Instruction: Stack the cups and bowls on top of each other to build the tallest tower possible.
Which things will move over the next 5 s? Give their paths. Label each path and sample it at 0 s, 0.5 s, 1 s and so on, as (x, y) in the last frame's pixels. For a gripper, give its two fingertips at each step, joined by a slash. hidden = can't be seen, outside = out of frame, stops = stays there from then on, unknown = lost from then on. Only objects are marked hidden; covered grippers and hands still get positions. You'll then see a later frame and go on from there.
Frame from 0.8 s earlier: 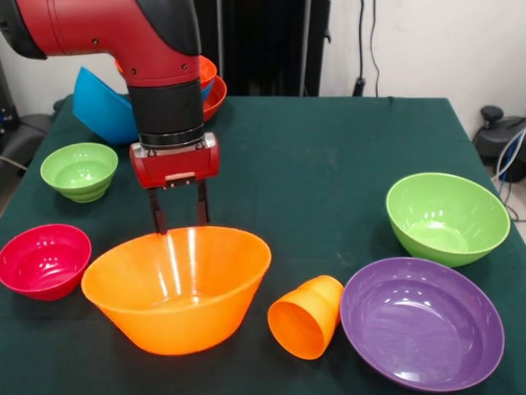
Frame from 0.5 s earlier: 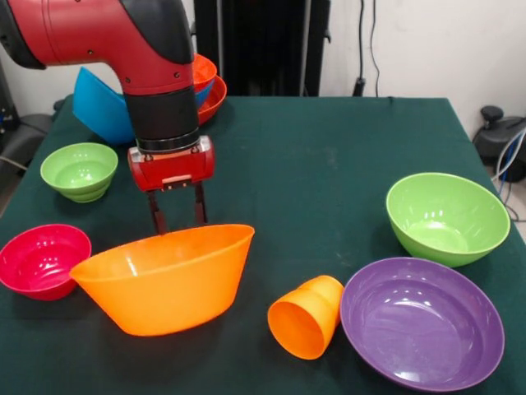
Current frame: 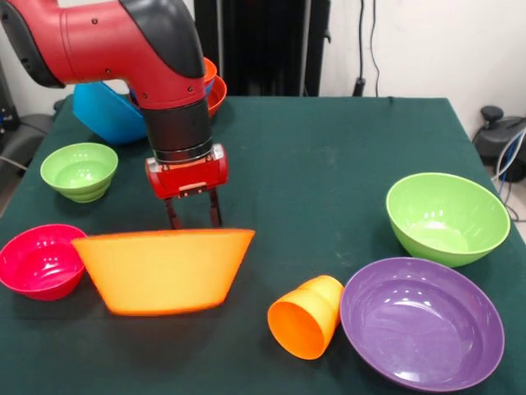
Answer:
large orange bowl: (164, 270) (147, 319) stops
robot gripper: (178, 235)/(216, 227) (189, 237)/(224, 227) (189, 236)/(225, 225) (186, 224)/(225, 213) (174, 199)/(214, 188) (184, 197)/(221, 184) (189, 189)/(223, 172) (198, 178)/(228, 159) (214, 175)/(240, 154) (221, 185)/(241, 161) (217, 208)/(237, 183)

